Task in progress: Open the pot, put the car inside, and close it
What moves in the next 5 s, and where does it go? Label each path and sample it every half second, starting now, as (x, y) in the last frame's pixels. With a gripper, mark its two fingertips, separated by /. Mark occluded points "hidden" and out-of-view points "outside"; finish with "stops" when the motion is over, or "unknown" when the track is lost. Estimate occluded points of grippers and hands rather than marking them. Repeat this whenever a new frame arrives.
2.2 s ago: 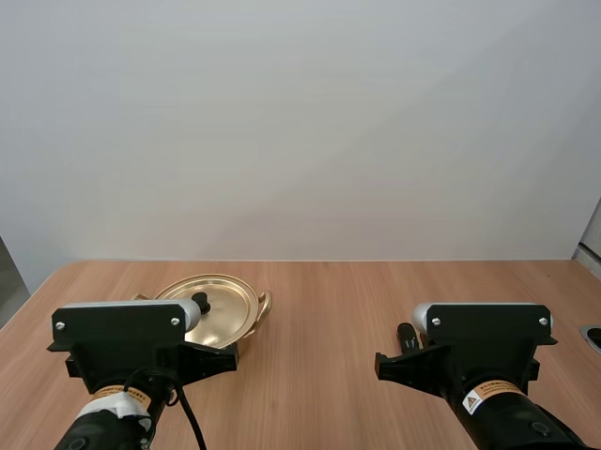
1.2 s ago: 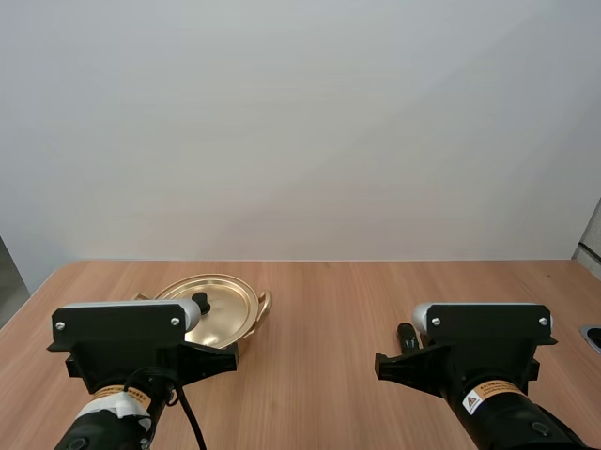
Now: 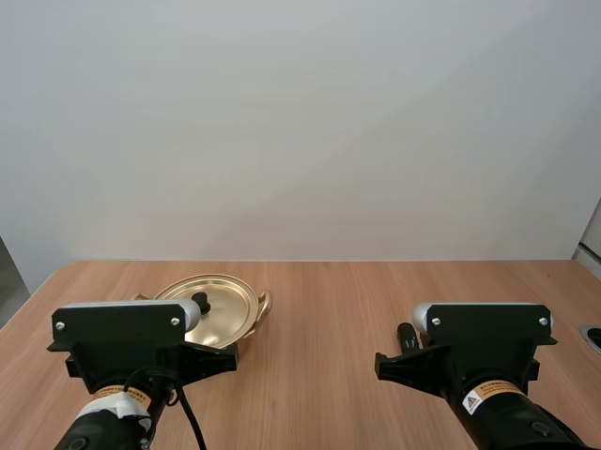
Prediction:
robot's left gripper: (180, 318)/(180, 318) (180, 318)/(180, 318) (180, 318)/(180, 318) (180, 318)/(180, 318) (180, 318)/(180, 318) (180, 318)/(180, 318) (180, 318)/(180, 318) (179, 317)/(179, 317) (143, 216)/(143, 216) (108, 150)/(108, 150) (127, 129)/(127, 129)
robot's right gripper: (429, 332)/(429, 332) (429, 332)/(429, 332) (429, 332)/(429, 332) (429, 332)/(429, 332) (429, 332)/(429, 332) (429, 332)/(429, 332) (429, 332)/(429, 332) (428, 332)/(428, 332) (439, 284)/(439, 284) (468, 215)/(468, 215) (532, 106)/(532, 106)

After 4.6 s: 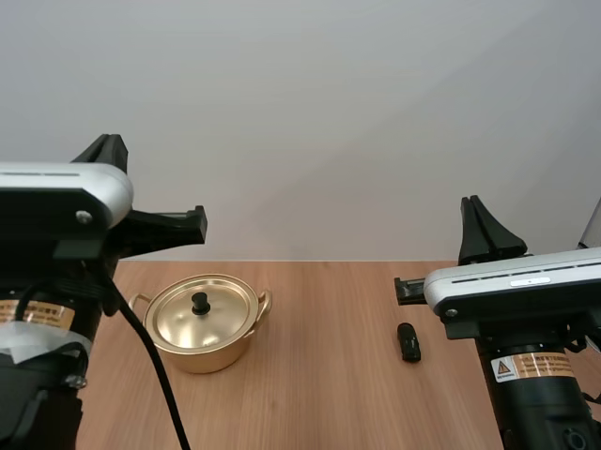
robot's left gripper: (110, 144)/(110, 144) (135, 135)/(135, 135) (179, 221)/(179, 221) (194, 229)/(194, 229) (200, 252)/(203, 254) (183, 245)/(221, 262) (182, 275)/(218, 293) (183, 282)/(219, 299) (185, 287)/(220, 303) (185, 291)/(221, 308) (191, 294)/(215, 305)
robot's right gripper: (473, 202)/(473, 202) (562, 71)/(562, 71) (533, 86)/(533, 86) (455, 188)/(455, 188) (421, 274)/(421, 274) stops

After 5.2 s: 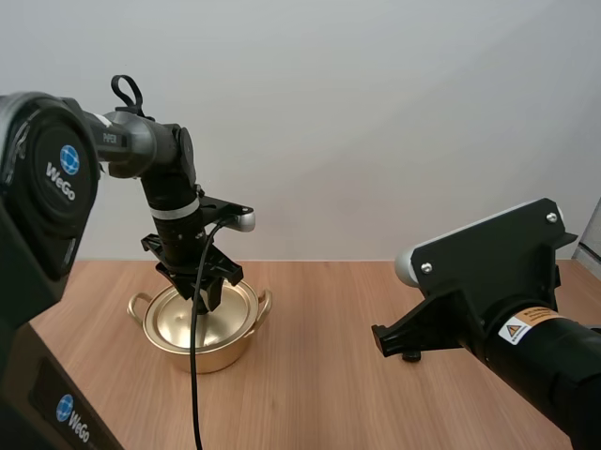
gold pot lid with black knob: (201, 313) (202, 313) (207, 317) (201, 222) (171, 65) hidden hidden hidden hidden hidden hidden
black toy car: (408, 342) (408, 342) (408, 342) (408, 342) (408, 342) (408, 342) (408, 342) (408, 342) (408, 342) (411, 343) (409, 306)
robot's left gripper: (191, 294)/(215, 305) (191, 309)/(215, 320) (195, 311)/(210, 318) (191, 232)/(205, 240) (173, 39)/(197, 48) outside outside outside outside stops
robot's right gripper: (420, 275)/(420, 275) (420, 275)/(420, 275) (420, 275)/(420, 275) (420, 275)/(420, 275) (428, 271)/(428, 271) (430, 268)/(430, 268) (411, 312)/(427, 307) (395, 314)/(429, 305) (391, 330)/(426, 322) (391, 342)/(423, 335) (399, 337)/(417, 332)

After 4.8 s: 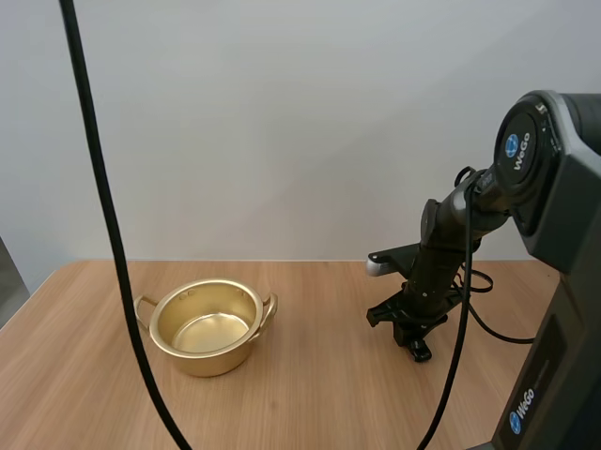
black toy car: (415, 343) (399, 251) (332, 158) (257, 147) (209, 239) (196, 296) (208, 320) (212, 325) (212, 324) (212, 324) (213, 332)
robot's right gripper: (399, 340)/(418, 335) (387, 266)/(405, 261) (320, 120)/(340, 119) (218, 142)/(237, 137) (186, 231)/(203, 223) (173, 303)/(186, 289) (189, 328)/(200, 313) (193, 332)/(203, 317) (192, 329)/(203, 314) (192, 329)/(203, 314) (196, 341)/(206, 326)

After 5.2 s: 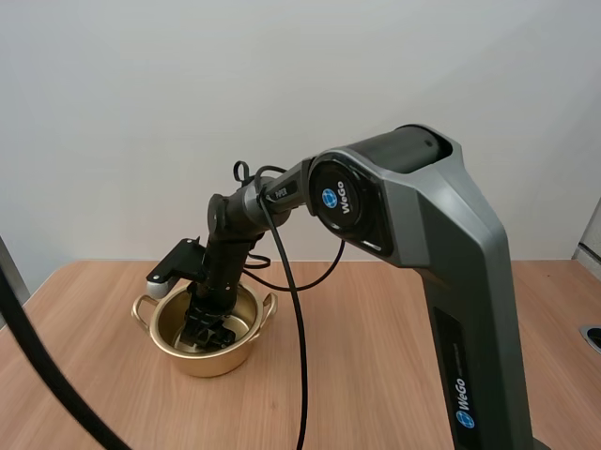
robot's left gripper: outside outside outside outside outside outside outside outside outside (162, 142)/(182, 149) (187, 231)/(202, 237)
robot's right gripper: (196, 341)/(206, 326) (196, 340)/(206, 325) (194, 341)/(207, 321) (183, 305)/(198, 285) (199, 198)/(204, 193) (312, 96)/(312, 96) (421, 119)/(421, 119) (388, 191)/(388, 191) (360, 191)/(360, 191) (369, 248)/(369, 248) (395, 249)/(395, 249)

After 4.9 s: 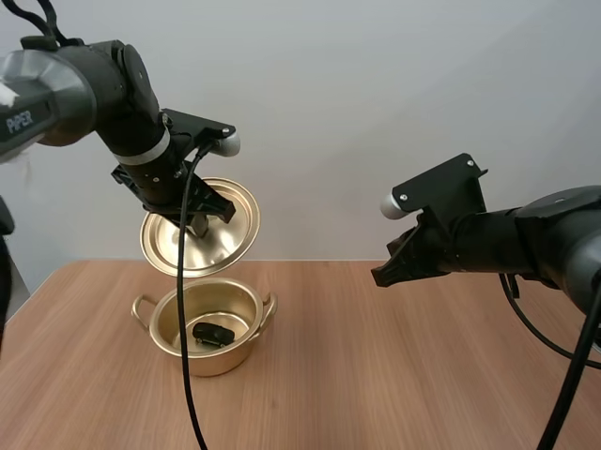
gold pot lid with black knob: (200, 227) (205, 249) (209, 270) (210, 300) (208, 312) (204, 319) stops
robot's left gripper: (186, 223)/(201, 229) (193, 254)/(207, 260) (198, 271)/(211, 276) (198, 304)/(211, 309) (195, 306)/(208, 312) (194, 318)/(207, 324) (187, 315)/(216, 327) (194, 235)/(232, 248) (174, 145)/(227, 149) (113, 117)/(184, 125) (103, 207)/(176, 212)

